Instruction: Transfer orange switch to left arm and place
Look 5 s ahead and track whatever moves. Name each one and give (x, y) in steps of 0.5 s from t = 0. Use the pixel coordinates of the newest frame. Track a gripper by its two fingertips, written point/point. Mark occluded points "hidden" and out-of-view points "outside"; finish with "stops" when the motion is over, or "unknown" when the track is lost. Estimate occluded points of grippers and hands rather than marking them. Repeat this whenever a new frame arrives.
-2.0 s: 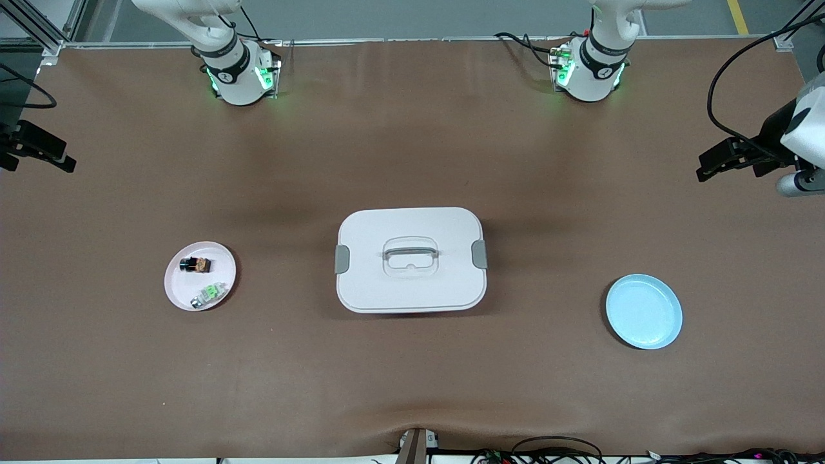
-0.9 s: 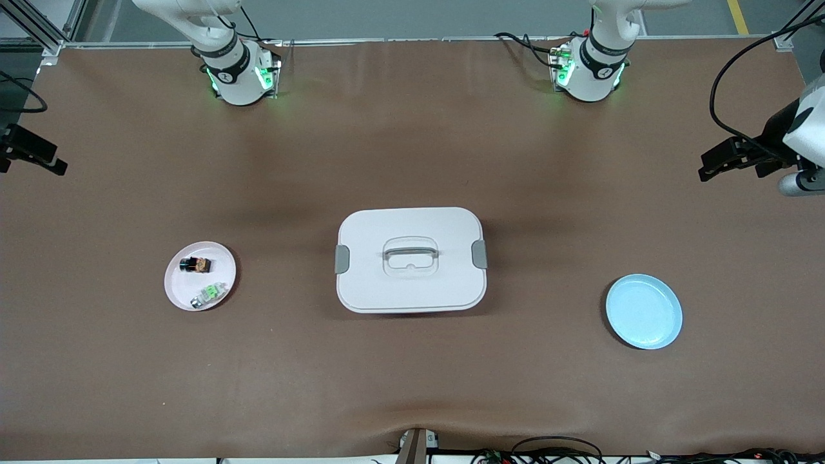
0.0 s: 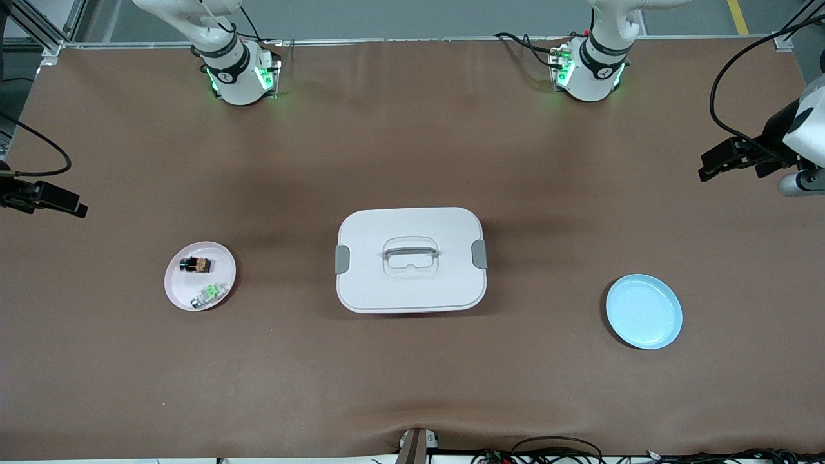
robot's right gripper: (35, 209)/(83, 213) (56, 232)/(100, 237) (83, 248)/(124, 252) (117, 265)/(154, 269) (144, 262)/(179, 265) (156, 267)/(190, 270) (168, 268)/(201, 269) (172, 266)/(205, 266) (174, 264)/(206, 264) (180, 264)/(206, 264) (188, 261)/(211, 262)

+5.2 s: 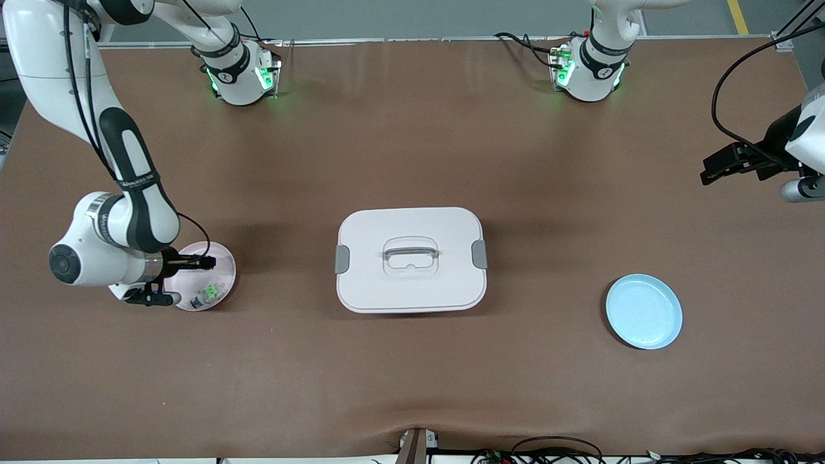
orange and black switch: (201, 263) (211, 258) (221, 246) (249, 223) (297, 205) (344, 202) (388, 200) (418, 208) (449, 214) (466, 204) (474, 202)
robot's left gripper: (704, 181)/(755, 177) (704, 181)/(755, 177) (697, 179)/(746, 177) (676, 166)/(712, 169) (644, 155)/(667, 163) (606, 162)/(628, 167) (542, 168)/(568, 174) (479, 168)/(511, 177) (452, 173)/(485, 181) (459, 195)/(490, 200) (457, 194)/(488, 199)
robot's right gripper: (190, 260)/(212, 261) (205, 254)/(224, 256) (209, 240)/(226, 245) (250, 210)/(268, 227) (293, 190)/(307, 217) (346, 178)/(355, 212) (391, 180)/(398, 215) (421, 184)/(424, 221) (460, 191)/(461, 228) (473, 181)/(475, 217) (485, 180)/(484, 218)

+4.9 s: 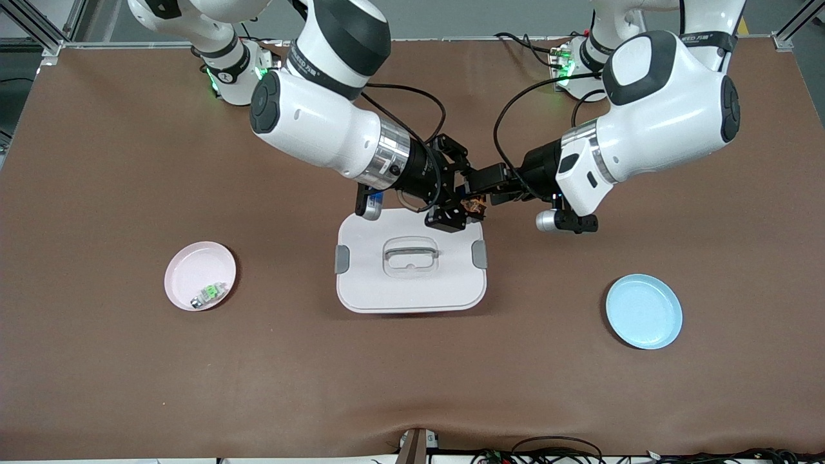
orange and black switch: (473, 202) (479, 202) (481, 202) (481, 207) (494, 217) (537, 241) (590, 261) (636, 275) (657, 287) (653, 298) (650, 308)
robot's left gripper: (457, 194)/(489, 199) (458, 196)/(478, 199) (460, 196)/(472, 198) (462, 199)/(474, 201) (472, 210)/(484, 210) (516, 241)/(526, 234) (587, 275)/(591, 261) (633, 292)/(634, 278) (658, 298)/(658, 284) (648, 311)/(647, 297) (647, 321)/(645, 308)
robot's right gripper: (481, 180)/(481, 218) (489, 179)/(487, 216) (490, 178)/(488, 216) (486, 174)/(483, 224) (461, 191)/(459, 241) (392, 206)/(412, 245) (310, 233)/(340, 259) (242, 259)/(287, 263) (161, 265)/(212, 256) (118, 255)/(173, 247) (98, 249)/(153, 244)

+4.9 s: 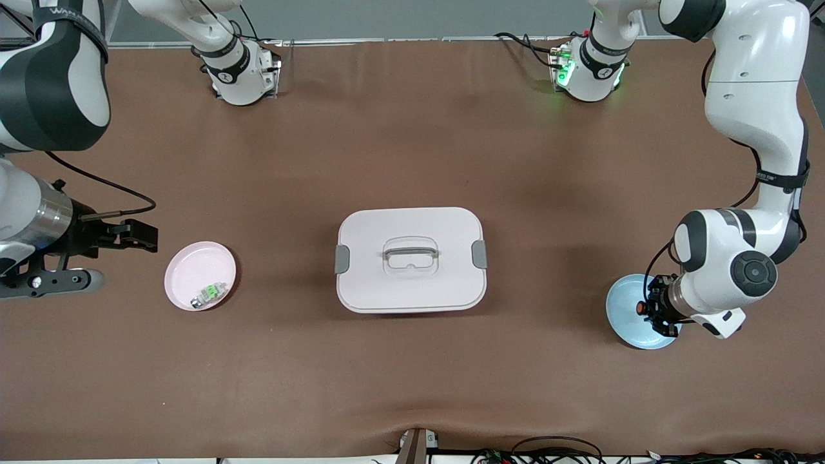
robot's left gripper: (648, 320)/(646, 307) (644, 322)/(643, 309) (642, 321)/(640, 308) (644, 330)/(641, 300) (646, 333)/(643, 298) (634, 332)/(638, 297) (628, 324)/(647, 295) stops
robot's right gripper: (99, 252)/(154, 247) (80, 247)/(134, 244) (45, 246)/(99, 247) (21, 239)/(76, 242) (16, 225)/(72, 228) (18, 216)/(71, 218) (27, 203)/(79, 205) (33, 197)/(84, 198) (32, 188)/(83, 189) (27, 183)/(80, 184) (22, 177)/(75, 178)

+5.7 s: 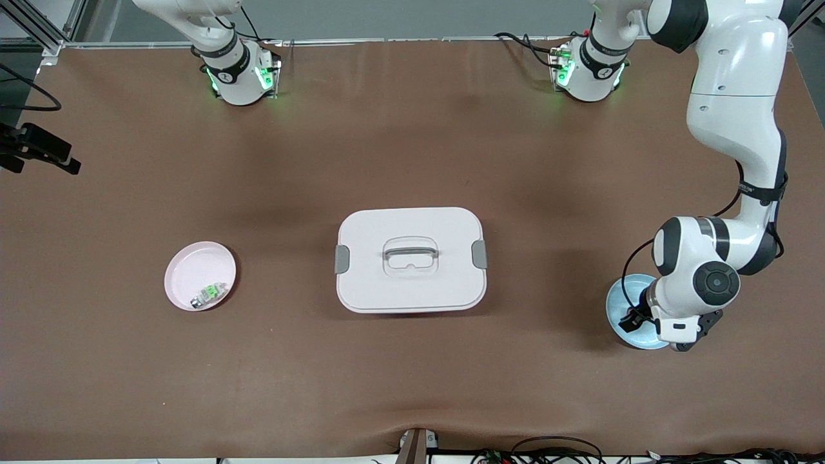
robot's left gripper: (625, 321)/(649, 297) (625, 321)/(649, 298) (624, 320)/(651, 299) (623, 320)/(651, 299) (623, 318)/(651, 298) (623, 318)/(651, 298) (621, 305)/(655, 292) (621, 303)/(655, 291) (621, 303)/(655, 291) (619, 298)/(654, 289) (620, 282)/(658, 282)

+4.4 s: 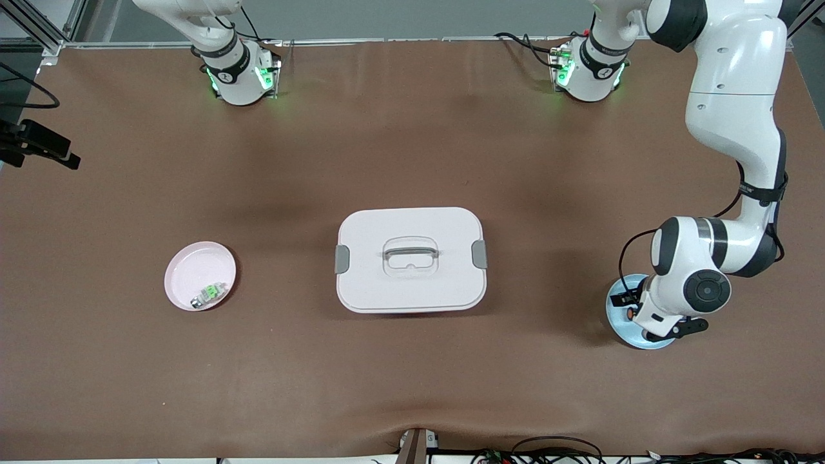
robot's left gripper: (619, 298)/(654, 289) (619, 283)/(656, 282) (621, 280)/(659, 281) (621, 279)/(659, 281) (621, 280)/(659, 281) (626, 283)/(665, 284) (641, 287)/(682, 286) (678, 268)/(724, 266) (710, 227)/(760, 225) (724, 173)/(778, 172) (715, 152)/(769, 152)

